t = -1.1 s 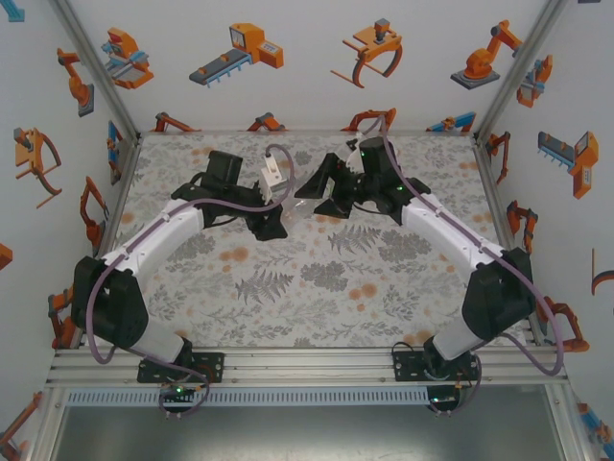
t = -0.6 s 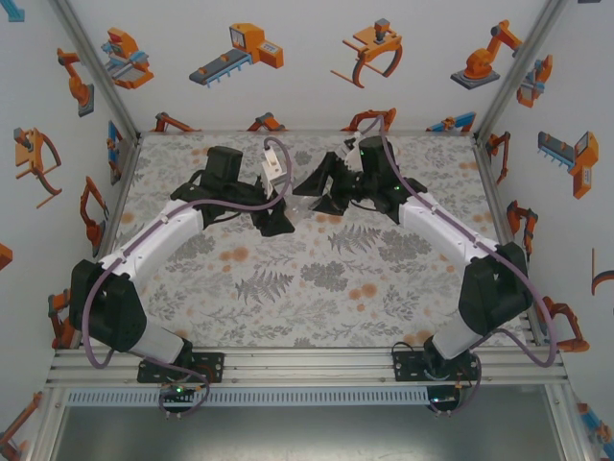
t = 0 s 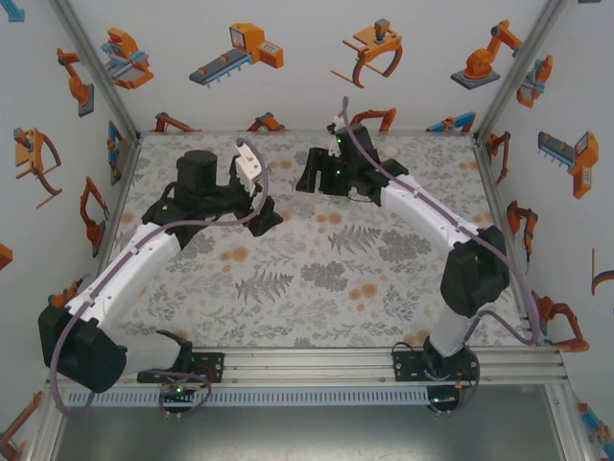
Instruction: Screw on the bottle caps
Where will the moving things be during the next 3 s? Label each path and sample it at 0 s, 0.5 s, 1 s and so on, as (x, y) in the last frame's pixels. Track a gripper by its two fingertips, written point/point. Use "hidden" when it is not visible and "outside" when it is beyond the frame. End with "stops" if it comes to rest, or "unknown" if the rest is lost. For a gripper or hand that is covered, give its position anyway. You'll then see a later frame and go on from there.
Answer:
robot's left gripper: (268, 179)/(287, 207) (246, 190)/(271, 215) (241, 194)/(267, 219) (236, 196)/(265, 216) (208, 201)/(241, 212) (180, 228)/(214, 231) (171, 218)/(204, 216)
robot's right gripper: (302, 171)/(321, 174) (288, 170)/(306, 166) (287, 171)/(305, 166) (287, 154)/(310, 148) (334, 185)/(368, 178) (407, 225)/(442, 226) (422, 216)/(454, 221)

